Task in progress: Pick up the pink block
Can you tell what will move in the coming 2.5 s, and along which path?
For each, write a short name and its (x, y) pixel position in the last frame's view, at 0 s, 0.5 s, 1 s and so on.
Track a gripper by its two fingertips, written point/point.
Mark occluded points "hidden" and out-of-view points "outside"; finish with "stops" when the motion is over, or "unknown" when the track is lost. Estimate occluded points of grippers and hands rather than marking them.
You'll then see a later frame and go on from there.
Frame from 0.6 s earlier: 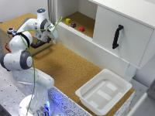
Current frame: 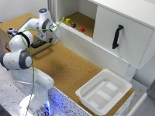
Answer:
gripper: (56, 38)/(50, 35) (71, 35)/(64, 32) (81, 31)/(73, 28) (84, 29)/(77, 26) (86, 28)/(78, 26) (84, 27)/(79, 26)

